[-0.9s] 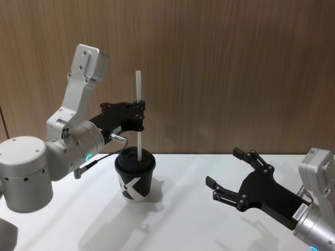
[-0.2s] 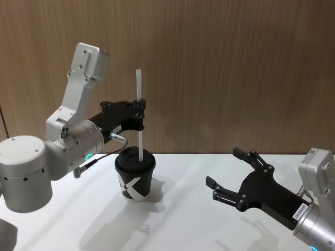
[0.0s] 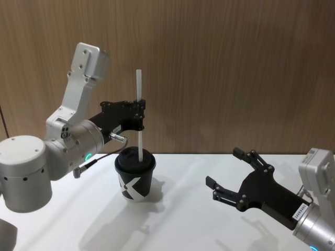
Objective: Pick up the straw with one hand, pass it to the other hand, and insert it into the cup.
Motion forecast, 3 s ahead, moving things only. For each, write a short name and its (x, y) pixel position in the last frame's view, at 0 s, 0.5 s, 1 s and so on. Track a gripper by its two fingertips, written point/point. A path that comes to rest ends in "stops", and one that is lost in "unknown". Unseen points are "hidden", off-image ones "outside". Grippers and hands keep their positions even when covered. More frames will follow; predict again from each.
white straw: (140, 117) (141, 120) (141, 141) (145, 154) stops
robot's left gripper: (141, 101)/(143, 102) (142, 105)/(144, 105) (140, 105)/(150, 108) (134, 102)/(158, 111) (123, 104)/(155, 117) (121, 109)/(152, 124) (131, 115)/(160, 132)
robot's right gripper: (209, 178)/(235, 150) (209, 178)/(235, 150) (209, 178)/(235, 150) (209, 177)/(236, 149) (209, 156)/(239, 134) (215, 132)/(245, 119) (219, 128)/(249, 118)

